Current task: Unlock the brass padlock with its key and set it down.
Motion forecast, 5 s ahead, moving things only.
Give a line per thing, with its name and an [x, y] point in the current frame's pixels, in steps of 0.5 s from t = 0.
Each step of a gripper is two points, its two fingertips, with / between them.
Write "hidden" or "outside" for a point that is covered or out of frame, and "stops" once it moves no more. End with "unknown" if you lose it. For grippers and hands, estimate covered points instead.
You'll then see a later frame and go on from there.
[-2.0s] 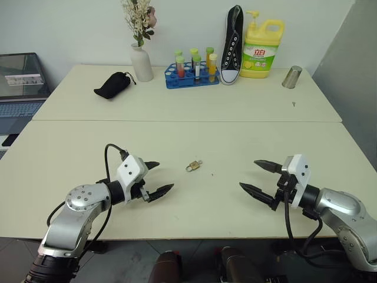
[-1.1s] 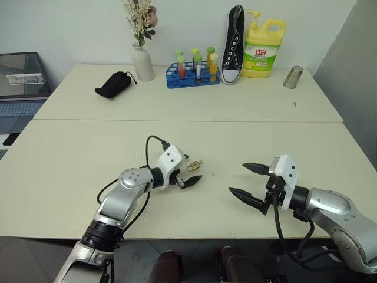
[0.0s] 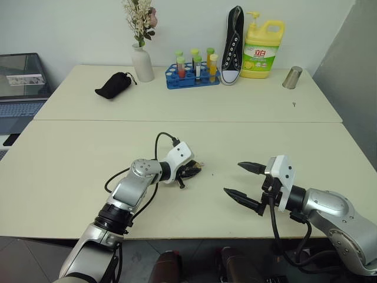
brass padlock: [194, 167] [201, 167] [209, 168] [216, 168] [214, 168] stops
small metal key: [201, 165] [209, 166] [218, 168] [225, 169] stops
left gripper: [196, 163]/[201, 169] [205, 163]/[208, 170] [215, 163]/[215, 171] [223, 163]/[221, 172] [222, 163]/[220, 171] [222, 165]/[219, 173] stops
right gripper: [237, 164]/[223, 189] [240, 164]/[226, 188] [244, 165]/[229, 187] [243, 163]/[229, 184] [230, 164]/[221, 178] [224, 168]/[221, 175] [224, 169]/[223, 172] [227, 167]/[222, 176] [224, 167]/[220, 176] [223, 169]/[221, 174] [222, 170]/[221, 173]

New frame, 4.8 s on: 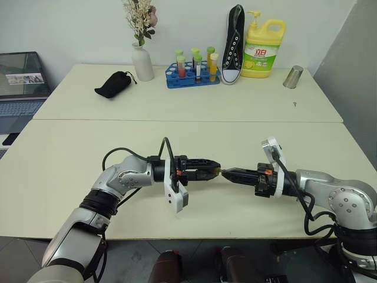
brass padlock: [213, 170] [213, 170] [212, 172] [212, 172] [212, 169] [210, 169] [210, 169] [211, 168] [213, 167] [214, 165] [214, 162]
small metal key: [223, 171] [223, 170] [223, 173] [223, 174] [222, 171] [221, 171] [221, 171] [222, 170] [225, 168] [226, 166] [226, 163]
left gripper: [221, 166]/[219, 174] [221, 165]/[219, 173] [221, 168]/[219, 176] [221, 168]/[218, 176] [220, 165]/[217, 174] [219, 163]/[216, 174] [219, 162]/[217, 175] [217, 157]/[216, 172] [214, 154]/[213, 159] [213, 159]/[211, 161] [213, 167]/[211, 169]
right gripper: [222, 170]/[221, 173] [222, 170]/[221, 172] [228, 169]/[224, 173] [229, 163]/[220, 173] [221, 160]/[213, 174] [213, 166]/[209, 173] [212, 166]/[209, 171] [213, 165]/[211, 171] [217, 164]/[214, 170] [218, 162]/[216, 169] [219, 158]/[217, 166]

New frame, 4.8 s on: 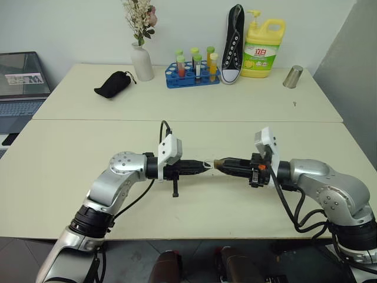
brass padlock: [214, 164] [214, 159] [217, 159] [217, 162] [216, 162] [216, 162] [218, 161] [220, 161] [220, 167] [220, 173] [217, 177]
small metal key: [226, 165] [227, 160] [229, 160] [229, 163] [227, 163] [227, 164] [228, 165] [230, 165] [229, 171] [228, 177] [225, 182]
left gripper: [212, 166]/[210, 168] [213, 169]/[212, 170] [219, 163]/[218, 165] [211, 168]/[209, 170] [213, 173]/[212, 175] [215, 166]/[213, 168] [213, 159]/[212, 162] [196, 161]/[197, 173] [195, 162]/[195, 181] [193, 163]/[194, 188] [189, 162]/[192, 191]
right gripper: [219, 160]/[217, 167] [219, 155]/[217, 163] [221, 156]/[220, 164] [221, 159]/[220, 166] [221, 159]/[219, 166] [221, 159]/[219, 167] [221, 160]/[219, 168] [223, 160]/[221, 167] [230, 165]/[225, 175] [237, 171]/[228, 183] [247, 176]/[237, 193]

